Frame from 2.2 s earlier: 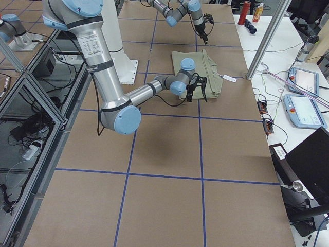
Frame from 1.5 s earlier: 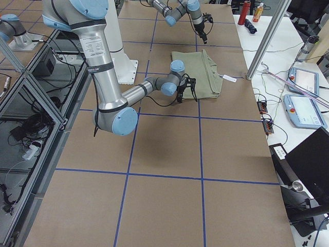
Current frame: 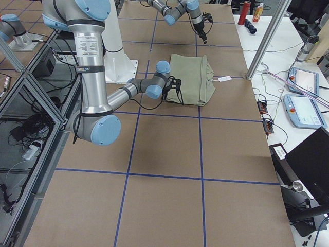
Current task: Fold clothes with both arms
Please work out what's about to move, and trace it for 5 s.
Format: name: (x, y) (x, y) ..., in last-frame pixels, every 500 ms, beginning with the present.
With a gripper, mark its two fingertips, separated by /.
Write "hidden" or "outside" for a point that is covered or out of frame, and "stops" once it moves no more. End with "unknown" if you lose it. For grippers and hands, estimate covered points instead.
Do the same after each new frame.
olive green shirt: (190, 80) (177, 84) (165, 89) (156, 92) (156, 92) (156, 92) (156, 92) (156, 92) (158, 91) (162, 89) (175, 84)
robot's left gripper: (201, 38)/(205, 44) (200, 39)/(204, 44) (197, 40)/(201, 45) (178, 50)/(180, 55) (161, 59)/(165, 64) (161, 61)/(165, 65) (161, 62)/(165, 67) (161, 65)/(163, 67) (162, 65)/(162, 66) (174, 61)/(175, 61) (196, 59)/(196, 60)
robot's right gripper: (165, 98)/(165, 98) (133, 97)/(133, 97) (119, 98)/(118, 101) (143, 83)/(139, 93) (159, 72)/(155, 84) (160, 71)/(156, 83) (160, 71)/(156, 83) (161, 72)/(156, 84) (161, 71)/(157, 84) (163, 72)/(158, 84) (164, 72)/(159, 84)

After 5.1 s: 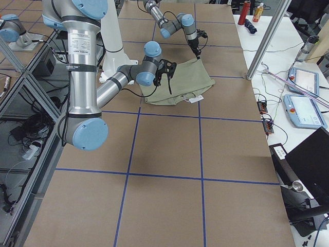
olive green shirt: (176, 84) (185, 81) (193, 78) (197, 76) stops
robot's left gripper: (198, 59)/(198, 59) (216, 55)/(217, 56) (224, 59)/(224, 59) (224, 58)/(226, 60) (225, 47)/(229, 52) (211, 41)/(213, 46) (198, 40)/(199, 44) (196, 41)/(197, 45) (195, 42)/(197, 46) stops
robot's right gripper: (164, 72)/(160, 84) (166, 72)/(162, 84) (168, 73)/(163, 85) (169, 72)/(165, 84) (173, 72)/(170, 84) (175, 71)/(174, 81) (170, 75)/(171, 83) (167, 80)/(168, 87) (165, 83)/(168, 90) (166, 84)/(168, 90) (167, 86)/(170, 93)

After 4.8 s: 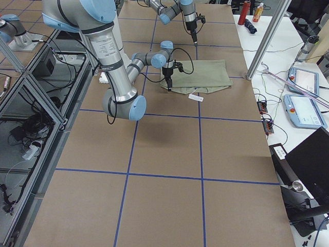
robot's right gripper: (167, 84)/(169, 91) (167, 90)/(169, 97) (169, 87)/(171, 94) (177, 81)/(181, 88) (180, 83)/(183, 90) (179, 85)/(182, 91) (179, 87)/(182, 94) (181, 92)/(184, 99) (186, 86)/(189, 93) (194, 81)/(197, 88) (196, 83)/(200, 90)

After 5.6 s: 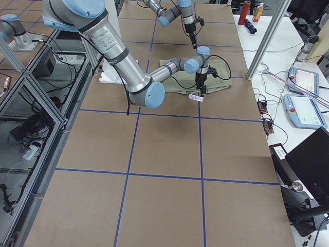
robot's left gripper: (193, 46)/(195, 49) (193, 45)/(195, 49) (193, 45)/(194, 48) (175, 51)/(177, 55) (159, 58)/(163, 62) (158, 59)/(162, 63) (159, 61)/(162, 64) (159, 63)/(162, 66) (162, 64)/(163, 65) (162, 63)/(163, 64) (161, 62)/(161, 62)
robot's right gripper: (198, 90)/(202, 97) (200, 92)/(204, 99) (202, 80)/(206, 88) (192, 76)/(196, 85) (187, 72)/(189, 82) (186, 72)/(188, 81) (186, 72)/(189, 82) (186, 72)/(189, 82) (186, 72)/(189, 82) (186, 73)/(188, 83) (182, 74)/(183, 83)

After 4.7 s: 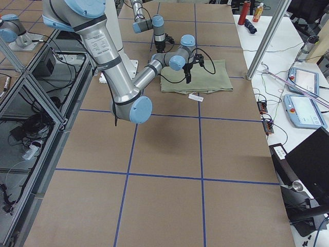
olive green shirt: (196, 76) (195, 76) (194, 76) (194, 76) (194, 76) (194, 76) (194, 76) (194, 76) (194, 76) (194, 76) (188, 75)
robot's left gripper: (162, 64)/(162, 64) (160, 61)/(161, 62) (160, 62)/(160, 62) (160, 62)/(160, 62) (160, 62)/(160, 62) (160, 62)/(160, 62) (159, 63)/(159, 63) (159, 63)/(159, 63) (159, 63)/(159, 63) (159, 62)/(159, 63) (155, 61)/(155, 61)
robot's right gripper: (185, 73)/(188, 83) (180, 74)/(179, 83) (168, 79)/(164, 88) (162, 83)/(157, 91) (162, 83)/(156, 91) (163, 84)/(158, 91) (164, 84)/(158, 92) (163, 85)/(159, 92) (162, 87)/(161, 88) (162, 84)/(162, 84) (157, 79)/(157, 79)

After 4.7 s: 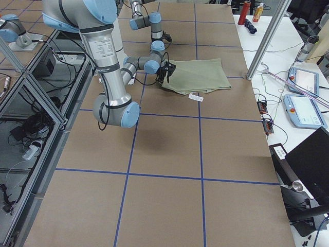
olive green shirt: (194, 76) (186, 75) (181, 75) (183, 75) (187, 75) (190, 75) (191, 75) stops
robot's left gripper: (159, 62)/(159, 62) (151, 60)/(152, 60) (146, 55)/(146, 55) (161, 51)/(162, 51) (175, 55)/(175, 55) (184, 55)/(184, 56) (196, 57)/(196, 57) (205, 53)/(207, 54) (204, 47)/(209, 50) (204, 24)/(205, 28) (201, 1)/(198, 7)
robot's right gripper: (162, 83)/(162, 83) (154, 77)/(153, 77) (149, 72)/(149, 72) (165, 69)/(165, 69) (182, 70)/(182, 70) (192, 70)/(192, 70) (199, 73)/(199, 73) (209, 78)/(206, 82) (214, 75)/(209, 84) (223, 89)/(222, 100) (216, 117)/(220, 130)

